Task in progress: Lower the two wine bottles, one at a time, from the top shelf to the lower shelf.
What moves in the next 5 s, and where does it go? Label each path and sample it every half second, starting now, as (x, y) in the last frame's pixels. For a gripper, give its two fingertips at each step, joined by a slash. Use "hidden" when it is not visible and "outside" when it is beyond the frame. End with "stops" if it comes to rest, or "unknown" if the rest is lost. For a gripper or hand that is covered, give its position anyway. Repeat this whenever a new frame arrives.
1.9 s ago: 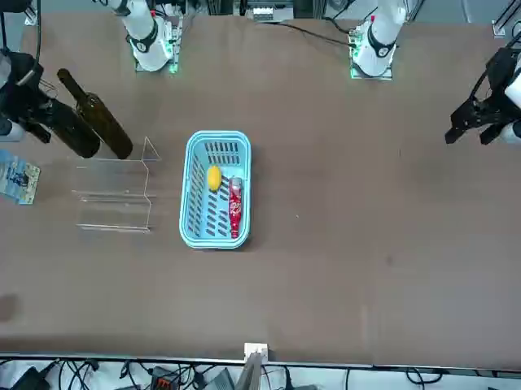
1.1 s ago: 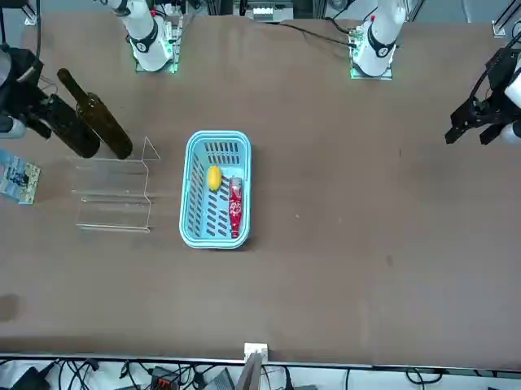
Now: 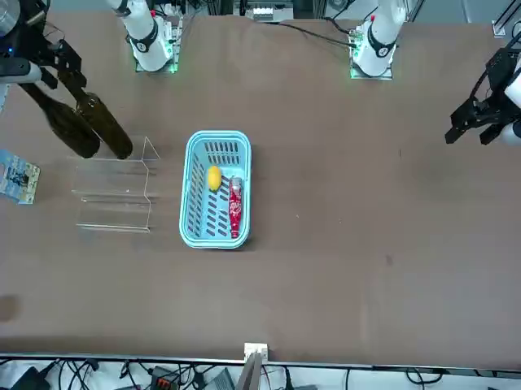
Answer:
straight-sided dark wine bottle: (99, 119) (99, 119) (99, 119) (100, 119) (98, 122) (90, 137) (84, 176) (90, 198) (98, 202) (104, 202) (108, 201)
left gripper: (85, 83)/(55, 86) (85, 85)/(59, 88) (85, 86)/(63, 88) (84, 87)/(65, 89) (81, 90)/(64, 92) (71, 104)/(54, 106) (64, 150)/(48, 155) (77, 181)/(61, 187) (86, 187)/(70, 192) (91, 186)/(75, 192) (93, 183)/(75, 189)

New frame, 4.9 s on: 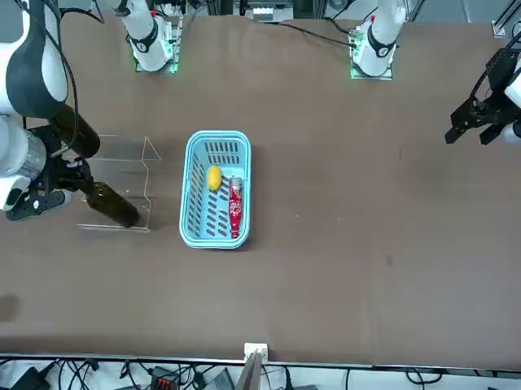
left gripper: (93, 184)/(77, 190) (93, 179)/(70, 186) (93, 173)/(64, 181) (70, 151)/(37, 160) (44, 110)/(10, 119) (37, 85)/(4, 93) (41, 84)/(10, 90) (44, 85)/(15, 89) (45, 88)/(18, 91) (44, 89)/(21, 93) (43, 89)/(22, 93)

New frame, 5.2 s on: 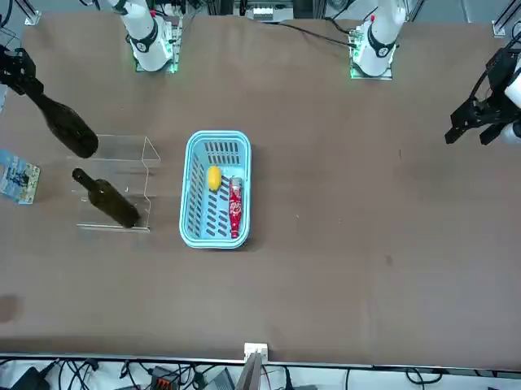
slope-shouldered dark wine bottle: (64, 123) (55, 141) (51, 173) (57, 183) (62, 193) (68, 202) (70, 202) stops
left gripper: (42, 89)/(22, 93) (32, 111)/(12, 116) (30, 146)/(11, 154) (37, 159)/(18, 167) (43, 171)/(26, 180) (50, 184)/(33, 193) (53, 183)/(36, 192) (54, 183)/(35, 192) (50, 177)/(18, 189) (37, 161)/(2, 174) (54, 154)/(20, 165)

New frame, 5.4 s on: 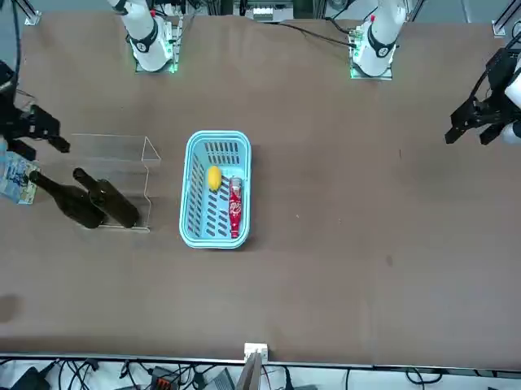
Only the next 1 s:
left gripper: (67, 149)/(33, 158) (79, 146)/(46, 153) (81, 147)/(46, 154)

